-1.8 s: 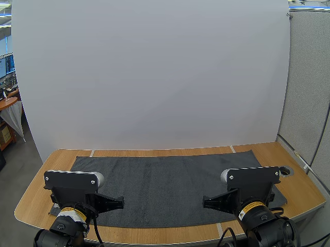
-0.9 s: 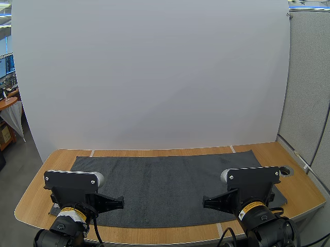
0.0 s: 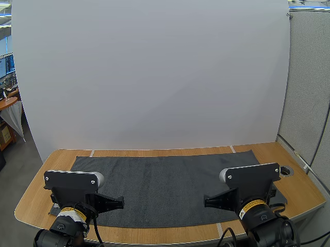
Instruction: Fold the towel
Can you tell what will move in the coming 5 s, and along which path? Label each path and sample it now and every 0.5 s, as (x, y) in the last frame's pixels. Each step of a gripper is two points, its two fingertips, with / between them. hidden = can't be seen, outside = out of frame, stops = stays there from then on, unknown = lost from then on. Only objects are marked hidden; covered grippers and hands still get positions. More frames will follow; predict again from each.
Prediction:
robot's right gripper: (234, 186)/(234, 186) (248, 156)/(248, 156) (246, 133)/(262, 136) (240, 133)/(269, 138) (254, 107)/(281, 113) (235, 117)/(257, 119) (246, 125)/(266, 127) (253, 133)/(271, 136) (248, 145)/(264, 146) (247, 146)/(261, 147) (243, 150)/(256, 151)

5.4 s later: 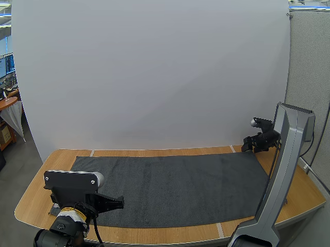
dark gray towel: (168, 189) (168, 189) (168, 189) (168, 189) (168, 189) (167, 189) (163, 187) (153, 186) (146, 186) (139, 187) (131, 186)
robot's right gripper: (241, 150)/(254, 152) (239, 150)/(252, 152) (239, 150)/(252, 152) (239, 149)/(251, 152) (245, 152)/(245, 152) (243, 138)/(243, 138) (223, 122)/(223, 122) (189, 101)/(189, 101) (154, 119)/(154, 119) (132, 122)/(132, 122) (111, 124)/(111, 124)

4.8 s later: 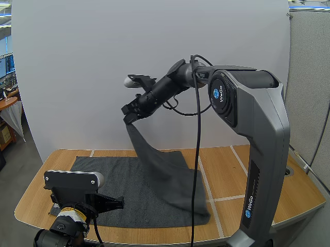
dark gray towel: (134, 187) (126, 186) (121, 186) (119, 187) (119, 189) (118, 191) stops
robot's right gripper: (120, 124)/(120, 124) (102, 122)/(102, 122) (88, 121)/(88, 121) (83, 123)/(83, 123) (81, 131)/(81, 131) (74, 142)/(74, 142) (79, 148)/(79, 148) (75, 149)/(75, 149) (73, 152)/(73, 152) (66, 157)/(77, 149) (65, 157)/(78, 147)

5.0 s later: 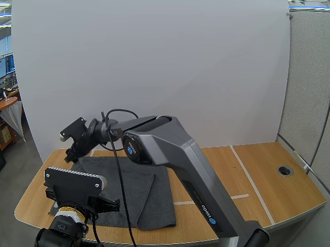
robot's left gripper: (91, 183)/(91, 183) (91, 183)/(91, 183) (91, 183)/(91, 183) (91, 183)/(91, 183) (91, 183)/(91, 183) (91, 183)/(91, 183) (61, 137)/(61, 137) (99, 155)/(99, 155) (128, 149)/(128, 149) (141, 153)/(155, 163) (146, 161)/(159, 173)
robot's right gripper: (65, 157)/(78, 147) (75, 129)/(90, 123) (117, 105)/(119, 104) (153, 79)/(153, 79) (166, 103)/(166, 103) (185, 142)/(185, 142) (192, 154)/(192, 154) (209, 151)/(209, 151) (211, 151)/(211, 151) stops

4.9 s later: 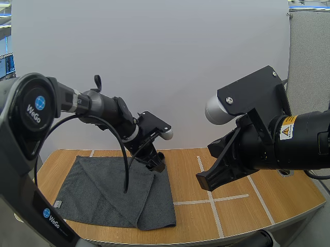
robot's left gripper: (146, 159)/(160, 171) (147, 163)/(159, 175) (146, 168)/(158, 179) (146, 169)/(158, 180) (147, 169)/(157, 179) (151, 175)/(152, 175) (142, 170)/(142, 170) (120, 173)/(120, 173) (100, 178)/(100, 178) (78, 176)/(78, 177) (64, 179)/(64, 179)

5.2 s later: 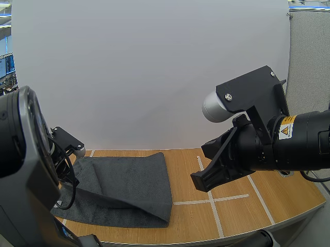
robot's left gripper: (62, 182)/(62, 182) (65, 190)/(65, 190) (52, 189)/(52, 189) (56, 194)/(56, 194) (53, 198)/(53, 198) (48, 191)/(63, 200) (57, 164)/(74, 171) (65, 164)/(80, 166) (76, 164)/(89, 164) (73, 165)/(85, 166) (79, 169)/(81, 169)

